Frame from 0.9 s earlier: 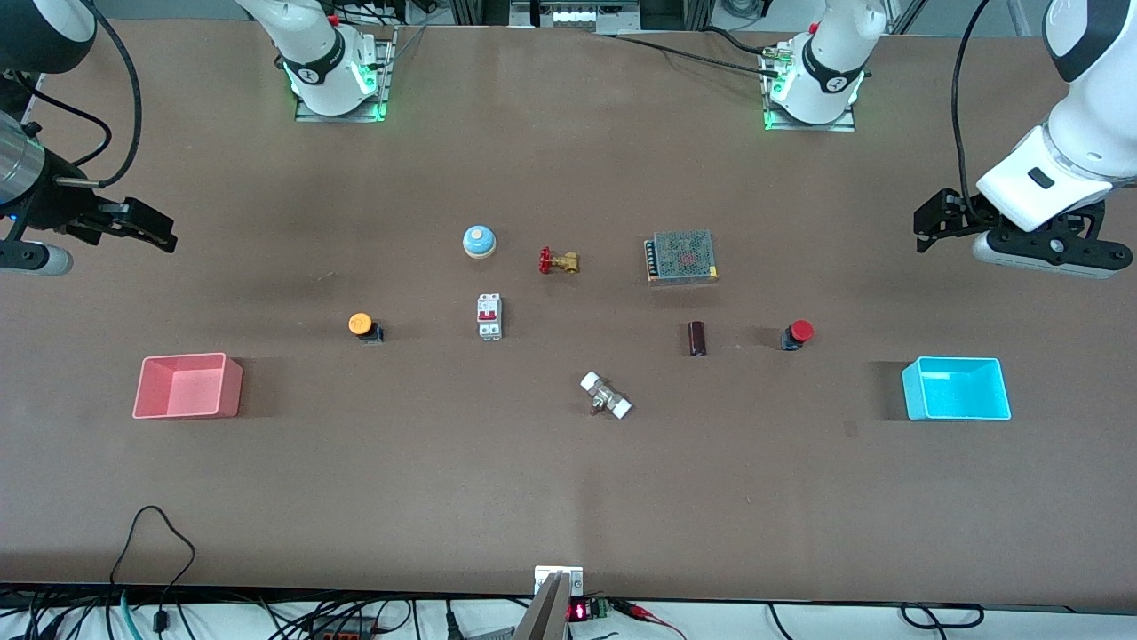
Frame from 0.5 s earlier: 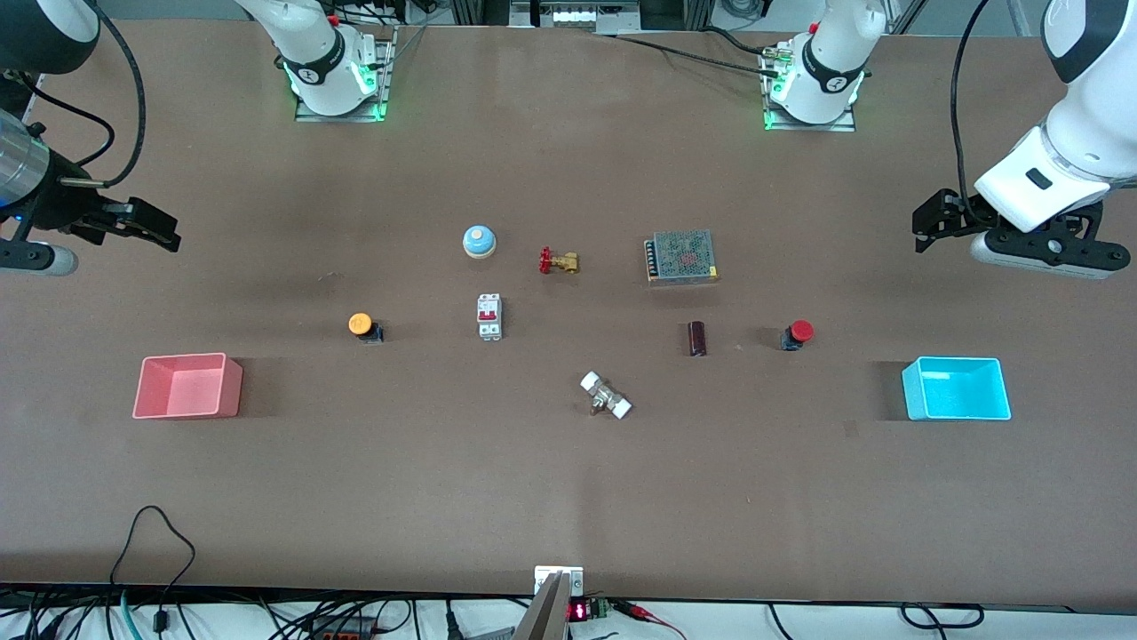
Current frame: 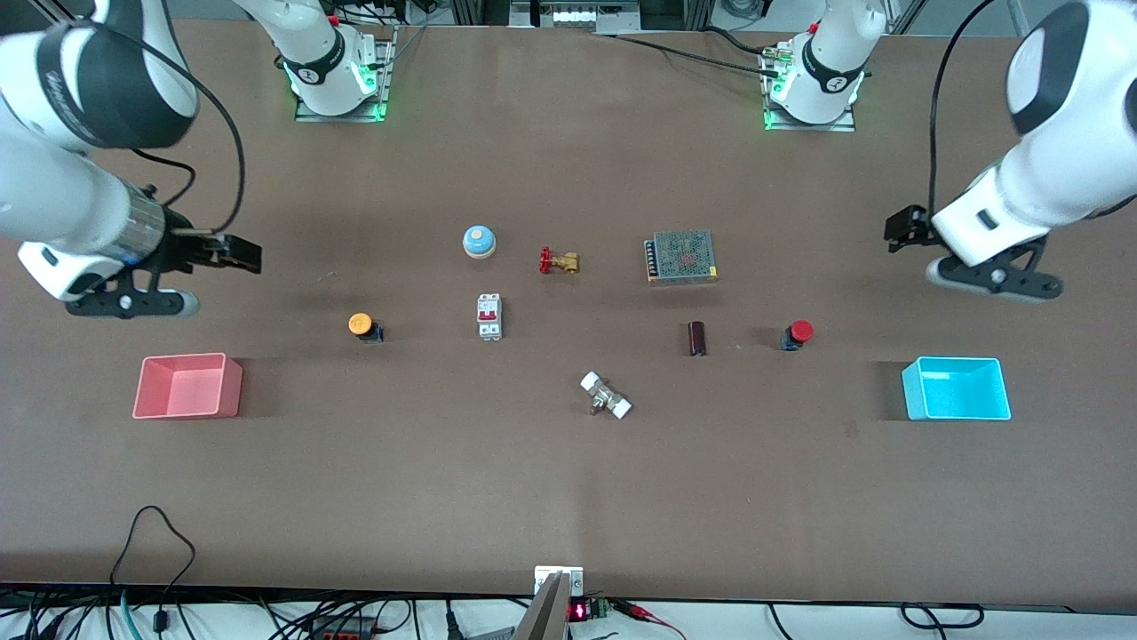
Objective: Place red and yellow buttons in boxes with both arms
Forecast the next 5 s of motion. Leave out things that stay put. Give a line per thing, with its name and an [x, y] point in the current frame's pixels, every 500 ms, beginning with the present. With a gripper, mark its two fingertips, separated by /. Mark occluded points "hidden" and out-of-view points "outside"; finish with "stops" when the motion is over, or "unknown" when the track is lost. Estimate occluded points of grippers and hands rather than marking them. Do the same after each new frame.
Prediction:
yellow push button: [364, 327] [364, 327] [364, 327] [364, 327] [364, 327] [364, 327] [284, 335] [203, 342] [184, 366] [186, 384] [199, 389]
red push button: [796, 334] [796, 334] hidden hidden hidden hidden hidden [947, 386] [943, 385] [944, 382] [951, 380]
robot's left gripper: [894, 247]/[960, 259] [824, 319]/[879, 329] [779, 345]/[828, 353] [771, 337]/[815, 344] [787, 346]/[806, 348] [872, 380]/[894, 380] [937, 390]/[958, 387] [943, 391]/[962, 389] [933, 386]/[952, 383] [933, 392]/[979, 387] [952, 367]/[1010, 366]
robot's right gripper: [192, 268]/[254, 267] [262, 312]/[316, 313] [320, 321]/[368, 322] [336, 331]/[382, 331] [343, 335]/[384, 334] [356, 337]/[375, 336] [323, 345]/[343, 343] [186, 358]/[210, 353] [156, 385]/[177, 380] [173, 397]/[193, 392] [183, 402]/[204, 398]

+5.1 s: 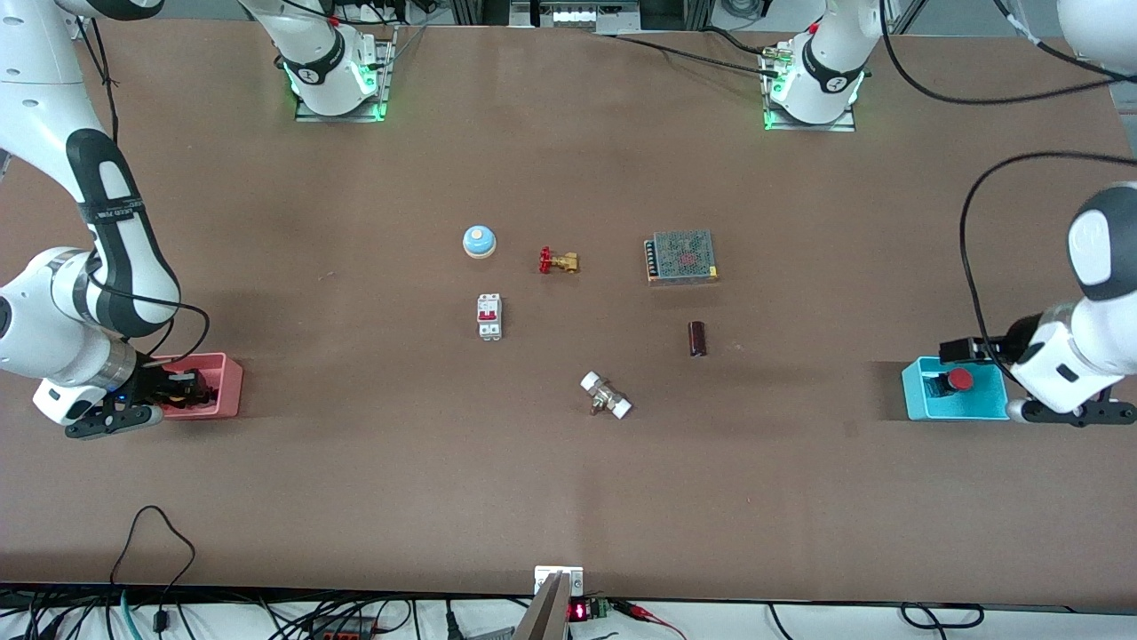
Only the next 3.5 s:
robot's left gripper: [942, 356]/[1004, 357] [931, 291]/[1000, 295] [943, 285]/[1012, 288] [944, 255]/[1016, 259] stops
robot's right gripper: [185, 403]/[205, 398] [172, 405]/[213, 396] [149, 398]/[199, 386] [152, 395]/[202, 383] [142, 340]/[202, 331] [118, 263]/[188, 258] [118, 252]/[190, 246] [117, 239]/[189, 233]

